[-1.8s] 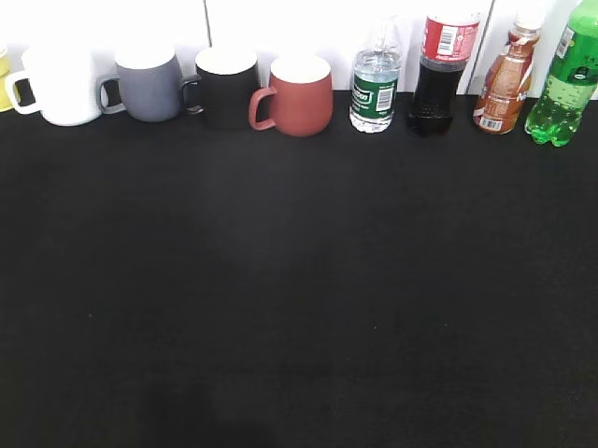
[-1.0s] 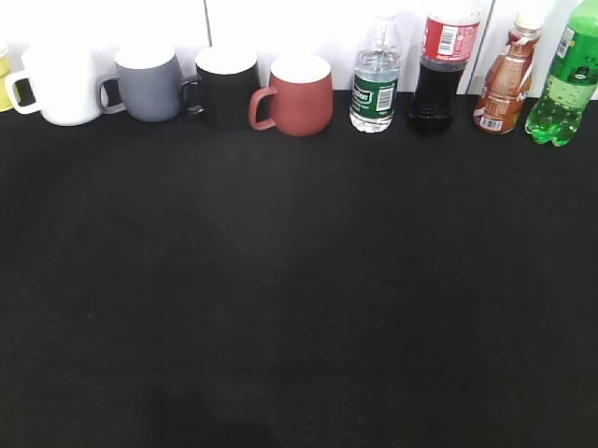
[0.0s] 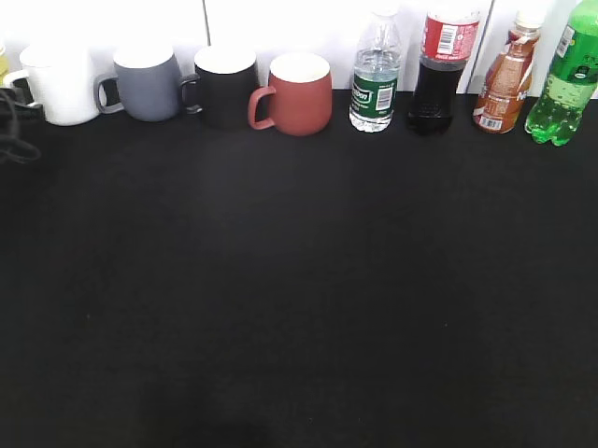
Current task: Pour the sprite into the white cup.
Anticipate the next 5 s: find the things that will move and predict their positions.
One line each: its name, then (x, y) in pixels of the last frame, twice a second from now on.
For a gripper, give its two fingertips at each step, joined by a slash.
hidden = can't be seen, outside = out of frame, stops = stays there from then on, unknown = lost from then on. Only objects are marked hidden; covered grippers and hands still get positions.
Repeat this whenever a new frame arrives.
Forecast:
white cup: (58, 85) (58, 84) (50, 69) (46, 38) (145, 93) (182, 96) (187, 101) (201, 114) (248, 179) (244, 195) (246, 200)
green Sprite bottle: (571, 68) (571, 68) (571, 68) (571, 68) (571, 68) (572, 68) (583, 67) (594, 58) (392, 67) (363, 82) (361, 85)
robot's left gripper: outside/(20, 98) (12, 84)/(30, 83) (10, 79)/(17, 78) outside (114, 45)/(121, 47) (137, 50)/(144, 52) (138, 50)/(144, 52) (164, 65)/(170, 68) (230, 127)/(235, 131) (217, 145)/(222, 148) (219, 148)/(224, 151)
robot's right gripper: outside outside outside outside outside (548, 97)/outside (539, 89)/(572, 93) (553, 74)/(587, 70) (394, 109)/(415, 73) (400, 75)/(409, 34) (401, 69)/(407, 29)

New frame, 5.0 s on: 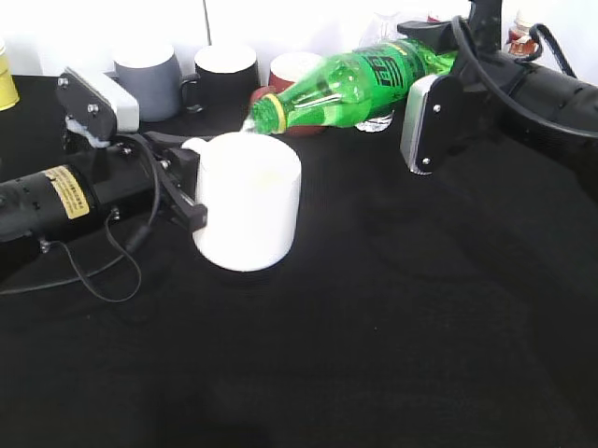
white cup: (246, 201) (248, 199) (248, 201) (242, 200) (104, 130) (17, 84) (48, 82) (57, 81) stops
green Sprite bottle: (361, 85) (362, 88) (363, 91) (365, 74) (435, 36) (489, 11) (491, 15) (491, 17) (543, 39) (592, 62) (580, 66)
robot's left gripper: (220, 149)/(225, 152) (223, 145)/(227, 148) (223, 145)/(227, 149) (222, 147)/(227, 151) (82, 78)/(89, 78) outside (11, 70)/(16, 69) (14, 75)/(29, 73) outside (19, 58)/(41, 58) (20, 58)/(41, 58)
robot's right gripper: (401, 69)/(407, 29) (405, 71)/(408, 32) (406, 72)/(408, 33) (402, 75)/(412, 35) (417, 19)/(451, 10) (453, 12)/(488, 11) (450, 21)/(485, 19) (449, 25)/(483, 23) (523, 26)/(559, 27) (569, 78)/outside (547, 89)/(593, 92)

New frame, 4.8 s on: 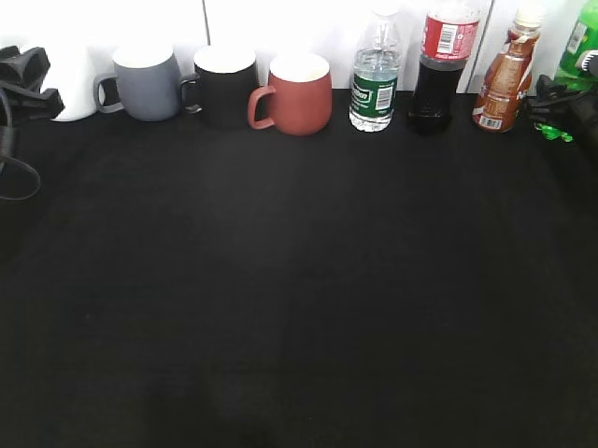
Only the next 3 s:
robot's left gripper: (20, 58)/(41, 58) (40, 69)/(62, 71) (40, 221)/(90, 228) outside stops
robot's right gripper: (548, 85)/(587, 87) (564, 100)/outside outside outside stops

